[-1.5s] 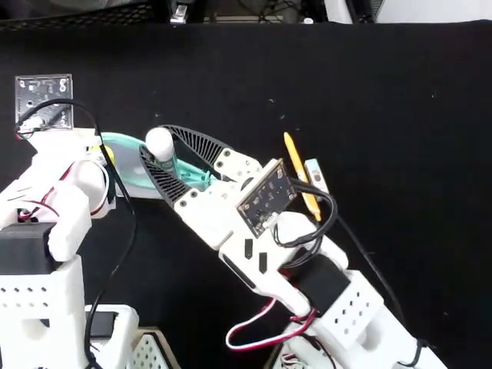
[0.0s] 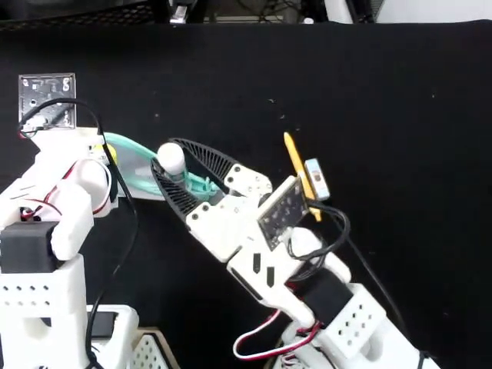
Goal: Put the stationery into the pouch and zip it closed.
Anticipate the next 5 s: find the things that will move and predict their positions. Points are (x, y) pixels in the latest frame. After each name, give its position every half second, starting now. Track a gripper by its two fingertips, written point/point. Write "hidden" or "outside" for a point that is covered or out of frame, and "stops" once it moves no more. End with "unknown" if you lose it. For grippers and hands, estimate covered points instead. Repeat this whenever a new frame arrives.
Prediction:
mesh pouch with mint zipper: (156, 168) (153, 167) (150, 166) (143, 163) stops
green glue stick with white cap: (176, 169) (164, 159) (152, 149) (147, 146) (141, 131) (148, 114) (155, 115) (152, 132) (156, 153) (152, 161) (148, 162)
left gripper: (94, 155)/(103, 155) (91, 154)/(100, 154) (88, 153)/(97, 153) (80, 153)/(89, 153) stops
right gripper: (152, 159)/(170, 139) (137, 146)/(155, 127) (121, 133)/(139, 115) (119, 132)/(137, 113) (112, 116)/(131, 98) (119, 96)/(135, 85) (123, 95)/(136, 86) (121, 113)/(133, 104) (127, 139)/(137, 130) (127, 154)/(151, 126) (185, 116)/(221, 87)

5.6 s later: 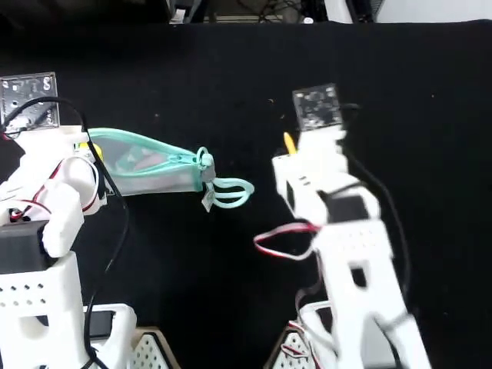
yellow pen: (302, 177) hidden hidden hidden hidden (287, 182) (283, 188) (283, 188) (283, 188) (289, 195) (294, 214)
right gripper: (283, 142)/(318, 131) (284, 148)/(315, 139) (286, 153)/(312, 146) (287, 155)/(309, 149) (287, 151)/(306, 147) (291, 150)/(303, 147) (295, 145)/(311, 141) (289, 143)/(309, 137) (280, 148)/(296, 145) (280, 157)/(291, 154) (281, 174)/(291, 172)

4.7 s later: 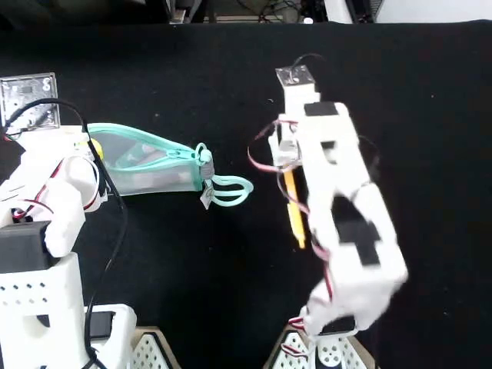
yellow pen: (292, 200) (296, 223) (299, 247) (302, 265) (302, 264) (303, 258) (304, 261) (302, 211) (247, 139) (210, 130) (180, 136)
right gripper: (280, 160)/(290, 158) (283, 184)/(292, 181) (285, 207)/(295, 204) (287, 226)/(296, 223) (286, 225)/(295, 222) (282, 225)/(291, 221) (280, 226)/(289, 221) (276, 176)/(285, 170) (227, 113)/(241, 103) (191, 107)/(205, 97) (160, 116)/(173, 107)

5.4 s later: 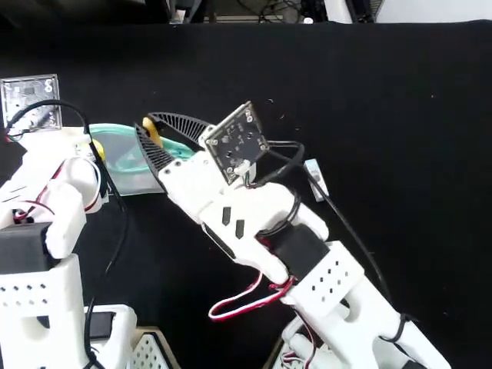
yellow pen: (157, 141) (157, 153) (158, 157) (158, 157) (158, 158) (159, 157) (159, 157) (155, 159) (148, 161) (158, 158) (158, 158)
right gripper: (136, 124)/(148, 115) (150, 145)/(173, 124) (156, 145)/(199, 109) (161, 133)/(204, 101) (177, 125)/(221, 97) (150, 144)/(191, 109) (160, 138)/(202, 105) (170, 123)/(216, 93) (141, 150)/(182, 114) (143, 139)/(178, 106) (166, 120)/(177, 111)

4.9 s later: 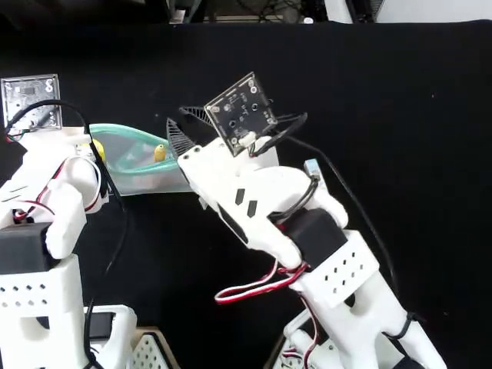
right gripper: (168, 118)/(181, 109) (155, 127)/(164, 118) (141, 136)/(147, 128) (137, 142)/(146, 130) (141, 147)/(156, 128) (144, 148)/(160, 128) (146, 147)/(160, 131) (148, 146)/(161, 133) (148, 141)/(157, 132) (143, 132)/(151, 123) (144, 158)/(156, 142)

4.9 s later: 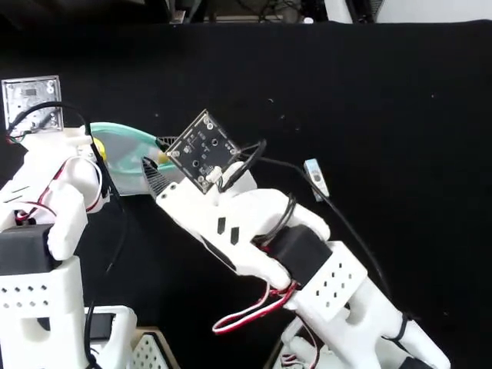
yellow pen: (160, 163) (161, 168) hidden hidden hidden hidden (135, 161) (133, 159) (131, 155) (129, 151) (129, 151)
left gripper: (81, 149)/(91, 149) (82, 149)/(92, 149) (83, 149)/(92, 149) (81, 149)/(91, 149) (81, 149)/(91, 149) (81, 149)/(90, 149) (82, 148)/(91, 148) (82, 144)/(91, 144) (82, 140)/(91, 140) stops
right gripper: (143, 158)/(157, 139) (147, 160)/(154, 149) (148, 155)/(153, 146) (154, 149)/(160, 144) (139, 163)/(144, 157) (132, 159)/(137, 153) (131, 157)/(136, 150) (149, 149)/(158, 139) (181, 132)/(193, 118) (214, 114)/(229, 96) (281, 146)/(303, 136)

